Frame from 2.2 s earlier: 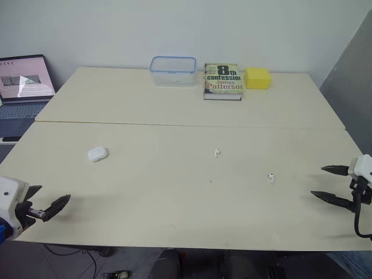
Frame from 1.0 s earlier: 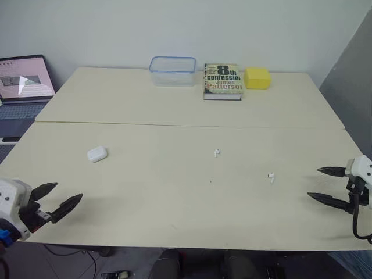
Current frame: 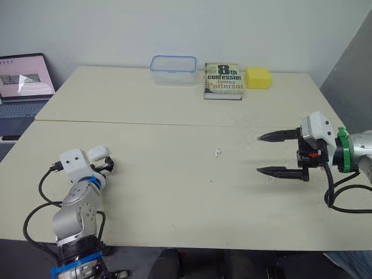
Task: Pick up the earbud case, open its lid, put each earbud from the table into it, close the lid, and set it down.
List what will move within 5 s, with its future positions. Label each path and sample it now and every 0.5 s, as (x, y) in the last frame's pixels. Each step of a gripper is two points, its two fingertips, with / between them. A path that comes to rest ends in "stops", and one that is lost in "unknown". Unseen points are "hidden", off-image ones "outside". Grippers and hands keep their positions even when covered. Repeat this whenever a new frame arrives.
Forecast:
white earbud case: (98, 154) (97, 154) (96, 153) (172, 160) (203, 171) (206, 172) (209, 173) (216, 175) (223, 182) (216, 182) (214, 181)
left gripper: (83, 159)/(109, 157) (86, 157)/(107, 154) (89, 155)/(105, 152) (166, 153)/(180, 167) (205, 158)/(209, 182) (207, 160)/(210, 185) (208, 161)/(211, 187) (201, 155)/(206, 187) (200, 169)/(205, 197) (208, 167)/(214, 196) (212, 171)/(217, 191)
right gripper: (258, 138)/(256, 169) (245, 140)/(245, 171) (231, 142)/(234, 173) (244, 156)/(244, 185) (222, 176)/(215, 192) (212, 175)/(207, 187) (206, 175)/(203, 183) (214, 176)/(211, 185) (224, 177)/(223, 190) (217, 176)/(216, 189) (214, 174)/(213, 188)

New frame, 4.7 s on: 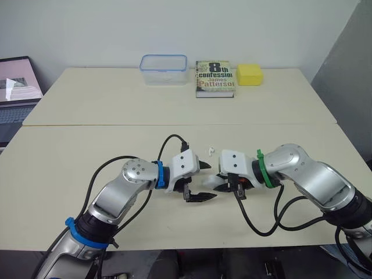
white earbud case: (213, 182) (214, 180) (213, 181) (214, 181) (215, 181) (212, 177) (208, 171) (203, 164) (202, 159) (203, 159) (207, 166)
left gripper: (212, 167)/(217, 195) (212, 174)/(216, 188) (215, 171)/(219, 193) (212, 169)/(214, 191) (211, 175)/(214, 187) (208, 172)/(212, 182) (204, 167)/(208, 176) (200, 162)/(205, 170) (198, 158)/(204, 165) (198, 158)/(205, 165) (202, 165)/(208, 174)
right gripper: (214, 176)/(213, 189) (214, 173)/(213, 187) (214, 174)/(214, 188) (216, 174)/(214, 188) (216, 175)/(215, 188) (221, 167)/(221, 186) (226, 158)/(228, 183) (232, 149)/(235, 180) (215, 137)/(218, 167) (206, 133)/(208, 163) (208, 140)/(210, 171)

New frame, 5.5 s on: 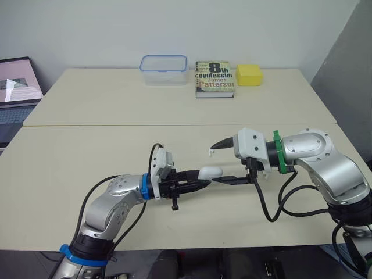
white earbud case: (210, 173) (207, 175) (189, 147) (170, 136) (163, 137) (164, 138) (165, 140) (167, 142) (169, 144) (169, 146) (171, 148)
white earbud: (212, 152) (212, 152) (212, 152) (213, 152) hidden hidden hidden hidden (270, 209) (276, 212) (278, 213)
left gripper: (206, 171)/(211, 182) (202, 173)/(207, 183) (186, 148)/(193, 156) (168, 139)/(176, 144) (162, 140)/(170, 144) (162, 141)/(171, 146) (163, 143)/(171, 147) (165, 145)/(173, 149) (166, 147)/(175, 151) (166, 149)/(174, 153) (168, 151)/(176, 155)
right gripper: (210, 148)/(212, 179) (214, 146)/(215, 176) (229, 142)/(228, 171) (233, 146)/(228, 174) (224, 147)/(213, 163) (217, 148)/(206, 155) (215, 152)/(208, 158) (235, 180)/(234, 186) (260, 203)/(264, 215) (263, 194)/(271, 219) (268, 193)/(274, 222)

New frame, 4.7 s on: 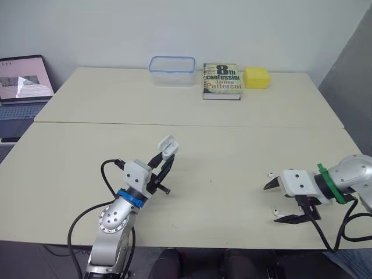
white earbud case: (169, 148) (172, 149) (171, 152) (172, 151) (177, 141) (180, 137) (183, 135) stops
white earbud: (278, 213) (278, 213) (278, 213) (278, 208) (227, 150) (203, 135) (185, 132) (181, 132) (182, 136) stops
left gripper: (166, 151)/(174, 154) (169, 152)/(178, 155) (168, 154)/(177, 158) (169, 153)/(178, 158) (174, 144)/(183, 148) (178, 141)/(186, 146) (180, 139)/(189, 145) stops
right gripper: (263, 189)/(273, 221) (272, 195)/(274, 223) (274, 203)/(275, 219) (274, 204)/(276, 211) (224, 146)/(222, 153) (201, 131)/(198, 138) (185, 128)/(180, 134) (181, 129)/(176, 135) (183, 132)/(176, 139) (208, 142)/(197, 152) (249, 157)/(233, 170)

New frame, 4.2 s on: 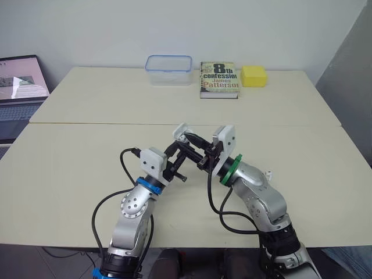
white earbud case: (183, 135) (184, 135) (184, 134) (185, 134) (184, 134) (184, 135) (185, 136) (185, 138) (183, 141) stops
white earbud: (183, 138) (183, 137) (183, 137) (184, 137) (183, 137) (183, 138) (184, 139) (183, 141) (182, 144) stops
white earbud: (270, 176) (270, 176) (270, 176) (270, 176) hidden hidden (259, 178) (271, 190) (293, 209) (302, 218) (302, 219)
right gripper: (184, 133)/(176, 141) (225, 148)/(212, 159) (266, 163)/(248, 177) (296, 174)/(274, 190) (283, 170)/(261, 178) (271, 170)/(253, 175) (259, 173)/(252, 179) (264, 184)/(264, 193) (280, 200)/(285, 214) (287, 198)/(295, 219) (296, 199)/(302, 224)

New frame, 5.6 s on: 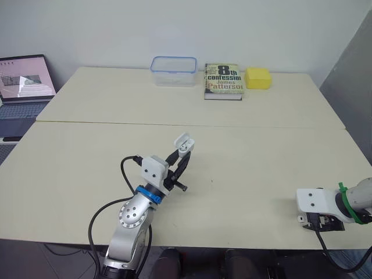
white earbud case: (184, 145) (184, 145) (184, 142) (189, 132) (189, 131) (190, 133) (191, 134) stops
white earbud: (183, 148) (183, 148) (183, 145) (188, 135) (189, 135) (190, 136) (190, 138) stops
white earbud: (302, 219) (300, 217) (267, 187) (214, 111) (192, 122) (195, 124) (197, 127) (201, 126) (205, 124) (208, 121) (198, 130)
left gripper: (182, 148)/(191, 152) (182, 148)/(191, 152) (181, 145)/(190, 149) (186, 135)/(195, 140) (187, 135)/(196, 139) (188, 136)/(197, 141) (189, 138)/(198, 142) (189, 139)/(199, 143) stops
right gripper: (300, 203)/(302, 227) (297, 213)/(298, 220) (264, 183)/(263, 191) (216, 107)/(209, 115) (194, 118)/(188, 125) (196, 120)/(190, 127) (198, 123)/(193, 130) (201, 122)/(196, 129) (205, 119)/(199, 126) (208, 116)/(203, 124) (199, 126)/(194, 134)

